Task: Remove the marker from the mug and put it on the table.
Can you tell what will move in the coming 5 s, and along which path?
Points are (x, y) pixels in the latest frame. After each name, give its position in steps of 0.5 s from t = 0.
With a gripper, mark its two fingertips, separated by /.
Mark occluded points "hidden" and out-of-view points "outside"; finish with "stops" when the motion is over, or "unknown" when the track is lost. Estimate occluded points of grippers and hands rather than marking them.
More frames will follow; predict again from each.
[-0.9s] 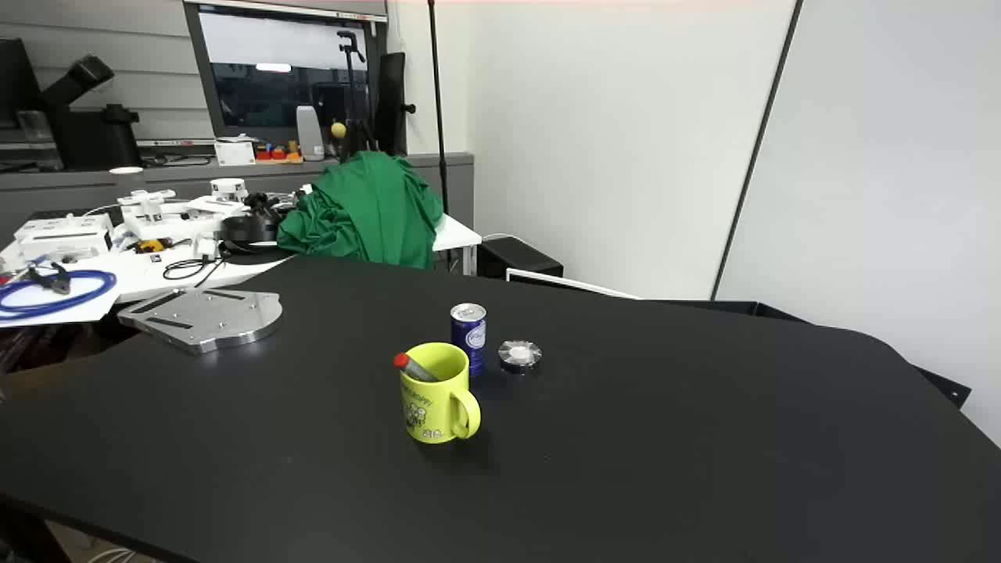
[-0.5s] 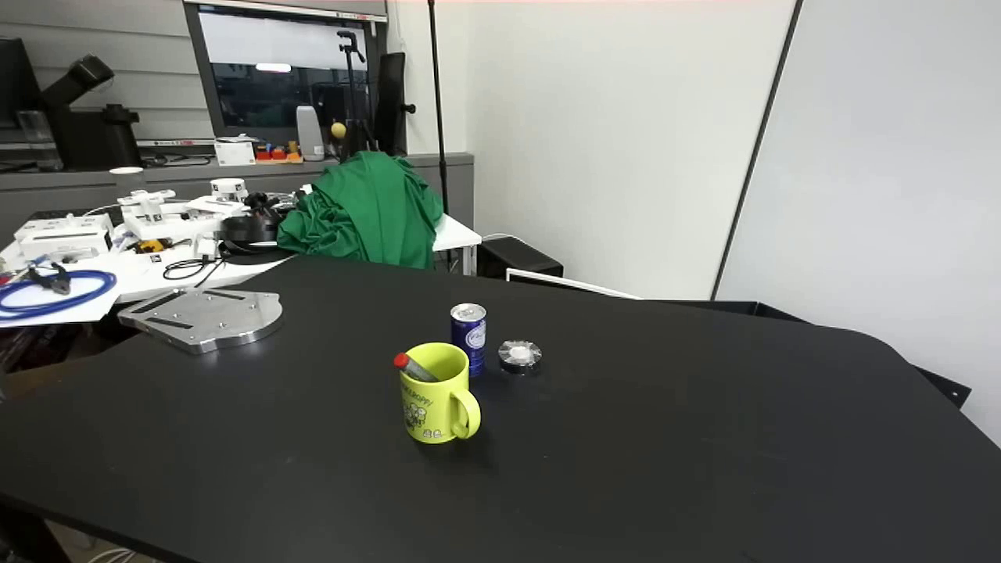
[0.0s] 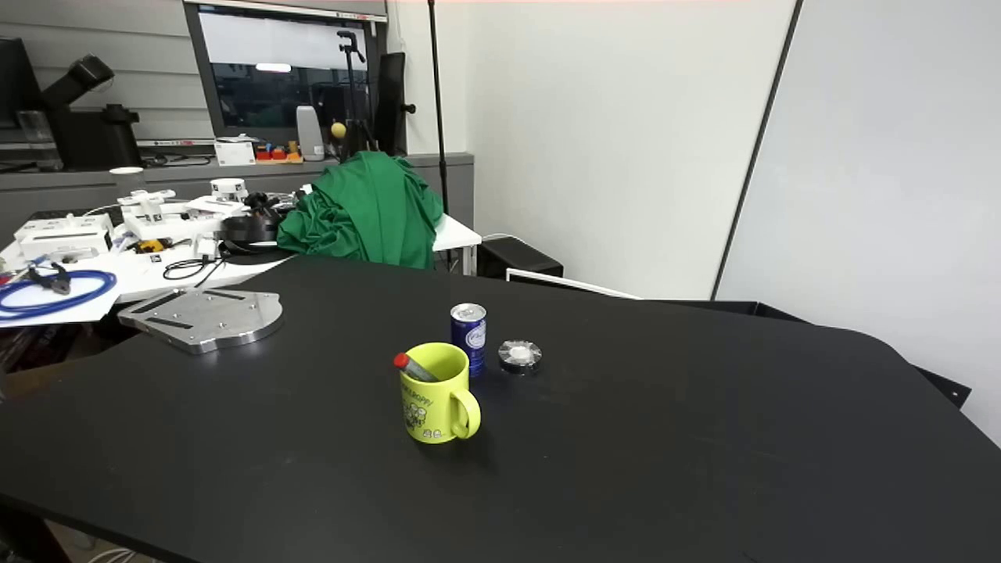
gray marker with red ends: (430, 382) (430, 382) (430, 382) (430, 382) (430, 382) (430, 382) (430, 382) (424, 374) (383, 334) (335, 287) (292, 253)
gripper: outside (471, 1)/(367, 29) (429, 136)/(342, 153) (431, 268)/(353, 277) (415, 332)/(350, 333) (421, 359)/(363, 356) (426, 380)/(382, 375) (402, 371)/(387, 370) (387, 328)/(374, 326) (335, 233)/(321, 230) (267, 244)/(252, 240)

